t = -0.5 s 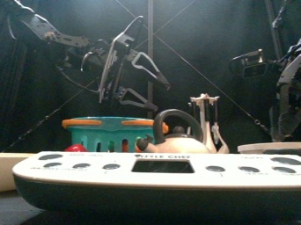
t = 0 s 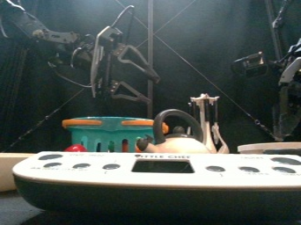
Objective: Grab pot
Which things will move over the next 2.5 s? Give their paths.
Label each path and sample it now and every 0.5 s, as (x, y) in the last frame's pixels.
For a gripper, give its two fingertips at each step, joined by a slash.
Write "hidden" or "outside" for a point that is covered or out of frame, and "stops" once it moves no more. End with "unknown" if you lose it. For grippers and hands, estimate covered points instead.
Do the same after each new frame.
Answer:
white toy pot with dark handle: (277, 160) (277, 160) (284, 144) (284, 152) (273, 138) (261, 124)
left gripper: (158, 81)/(150, 102) (142, 81)/(135, 102) (140, 81)/(134, 102) stops
right gripper: (281, 145)/(276, 139) (289, 151)/(281, 148) (287, 147)/(280, 144) (286, 149)/(279, 147) (268, 130)/(262, 127) (249, 110)/(244, 108)

